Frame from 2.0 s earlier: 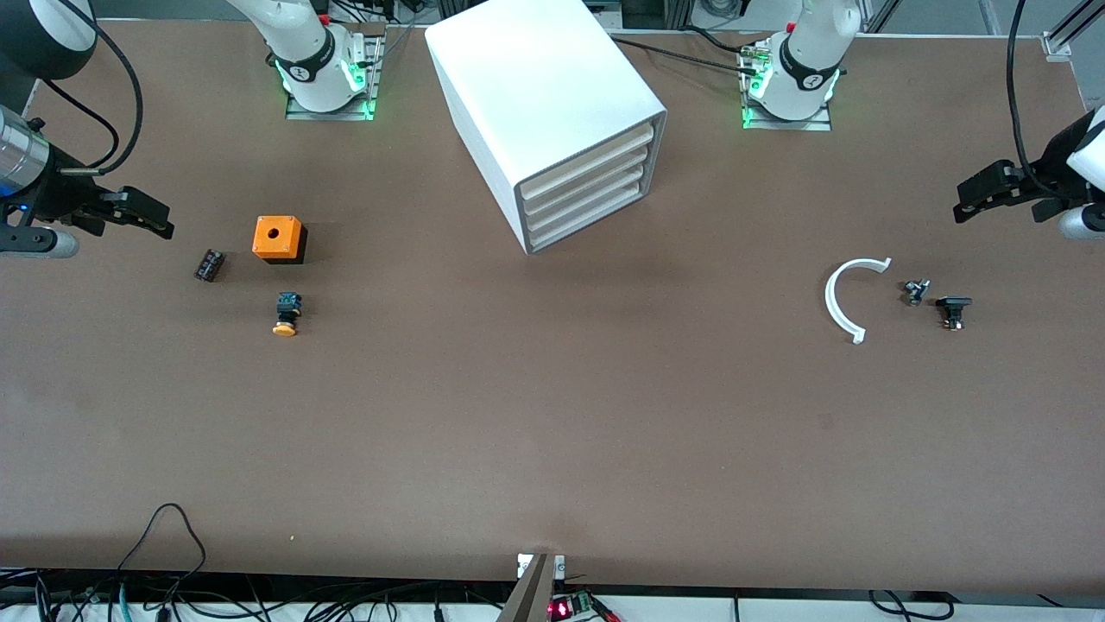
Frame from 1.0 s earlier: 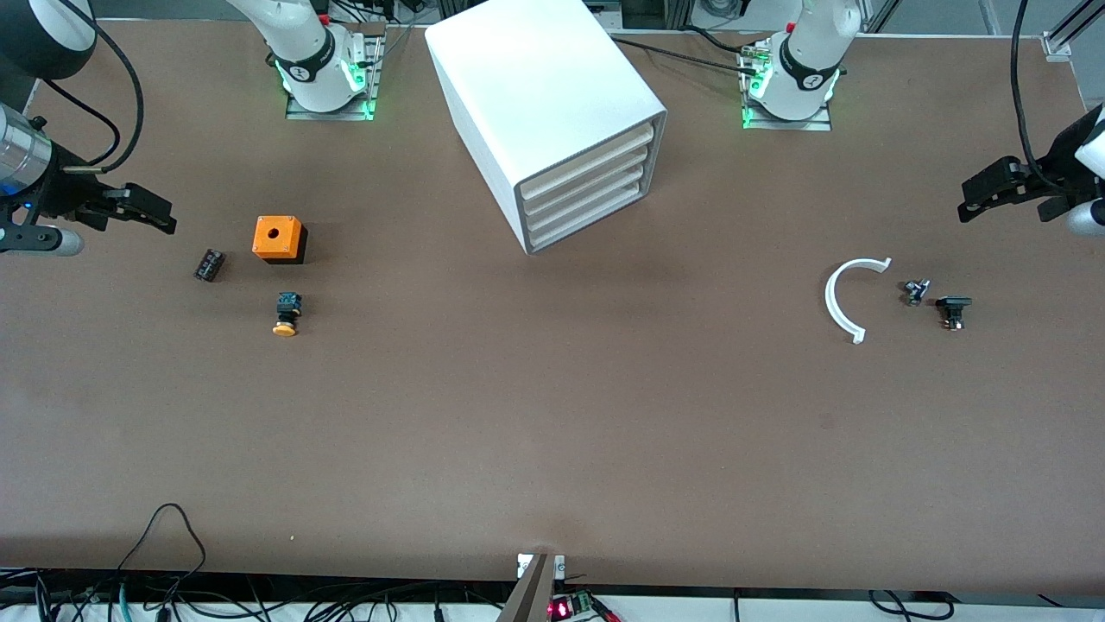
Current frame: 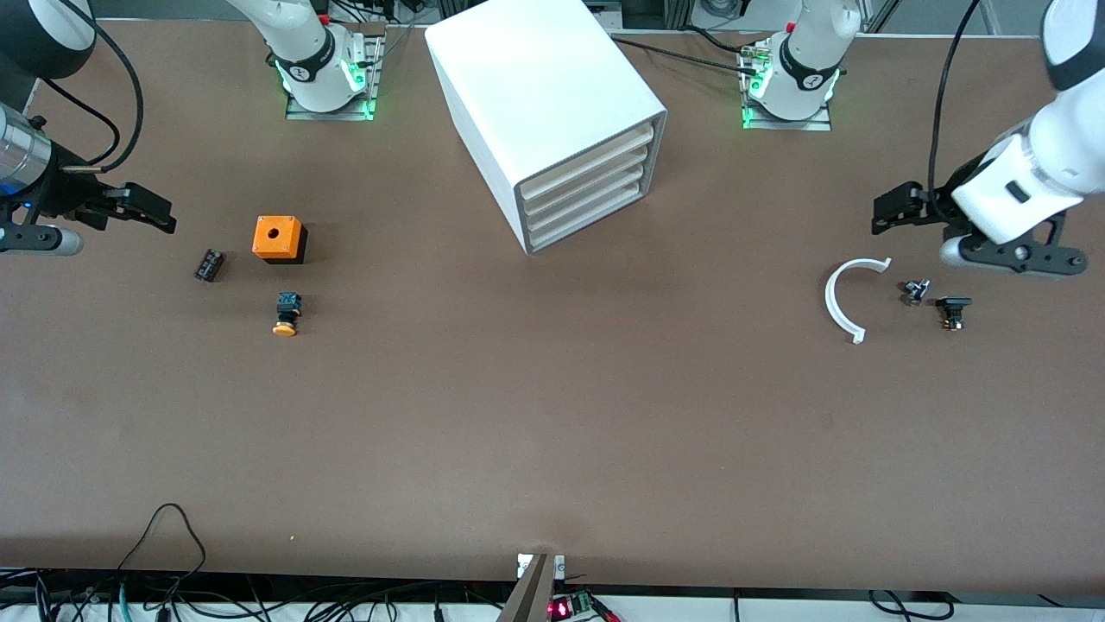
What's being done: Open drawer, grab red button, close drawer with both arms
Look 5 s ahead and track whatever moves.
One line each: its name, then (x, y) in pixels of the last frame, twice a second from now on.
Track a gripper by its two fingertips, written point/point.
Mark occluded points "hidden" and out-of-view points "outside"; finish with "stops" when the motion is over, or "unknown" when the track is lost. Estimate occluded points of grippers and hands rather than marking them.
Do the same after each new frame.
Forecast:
white drawer: (563, 135) (563, 135) (563, 135) (563, 135) (563, 135) (571, 149) (587, 177) (604, 207) (610, 218) stops
robot's left gripper: (875, 228)/(940, 237) (779, 239)/(825, 247) (684, 211)/(709, 226) (625, 170)/(646, 186) (608, 164)/(624, 175) (613, 181)/(620, 186) (648, 235)/(654, 239) (663, 265)/(682, 274) (742, 293)/(776, 313) (861, 272)/(909, 299) (921, 242)/(988, 253)
robot's right gripper: (107, 224)/(170, 227) (106, 224)/(169, 227) (106, 224)/(169, 227) (106, 224)/(169, 228) (106, 224)/(169, 228) (107, 225)/(170, 228) (136, 237)/(201, 235) (213, 257)/(278, 246) (361, 269)/(415, 236) (518, 268)/(538, 217) (568, 264)/(560, 214)

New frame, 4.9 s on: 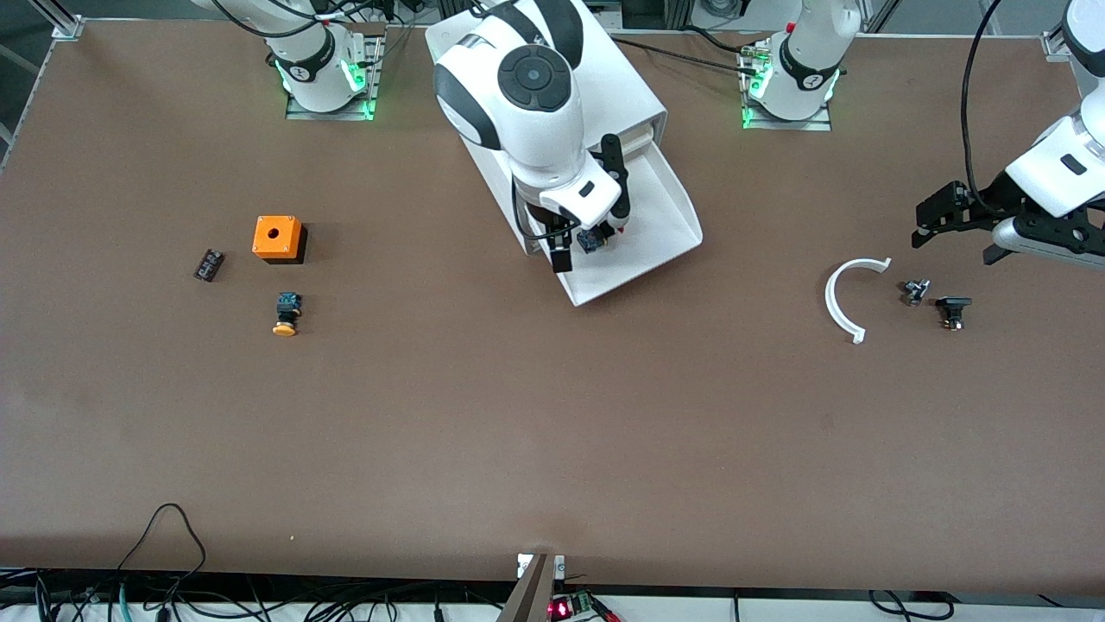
red push button: (599, 233) (599, 233) (599, 233) (599, 233) (599, 233) (602, 233) (613, 231) (618, 241) (540, 291) (428, 337) (356, 346)
robot's left gripper: (917, 243)/(982, 258) (928, 233)/(997, 235) (931, 231)/(999, 231) (930, 230)/(998, 229) (929, 230)/(996, 228) (932, 230)/(1000, 228) (931, 230)/(999, 228) (925, 235)/(993, 234) (810, 278)/(867, 271) (711, 304)/(756, 289) (686, 300)/(727, 284)
robot's right gripper: (562, 266)/(557, 215) (580, 267)/(565, 220) (598, 259)/(581, 215) (597, 262)/(579, 219) (595, 257)/(582, 224) (594, 250)/(587, 230) (603, 250)/(595, 231) (615, 254)/(613, 234) (523, 304)/(537, 282) (407, 343)/(431, 328) (336, 336)/(360, 333)

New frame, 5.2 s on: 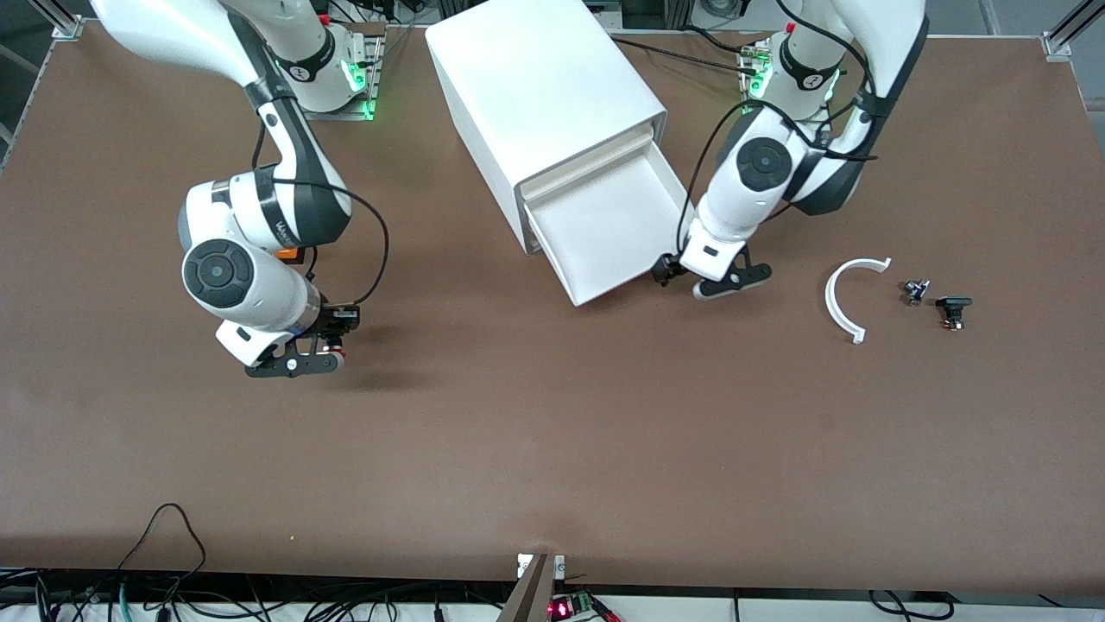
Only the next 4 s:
white drawer: (610, 218) (587, 179) (572, 152) (565, 140) stops
red push button: (331, 344) (343, 328) (349, 319) stops
robot's left gripper: (663, 282)/(706, 269) (640, 253)/(684, 244) (604, 206)/(649, 205) (609, 209)/(655, 207) (701, 282)/(746, 266) (812, 282)/(864, 263) (899, 230)/(961, 213) (901, 218)/(967, 209) (908, 223)/(976, 217)
robot's right gripper: (319, 329)/(342, 328) (334, 323)/(354, 322) (339, 314)/(359, 313) (329, 311)/(362, 311) (290, 309)/(342, 310) (227, 294)/(290, 297) (125, 263)/(192, 276) (97, 254)/(164, 265) (104, 227)/(171, 232)

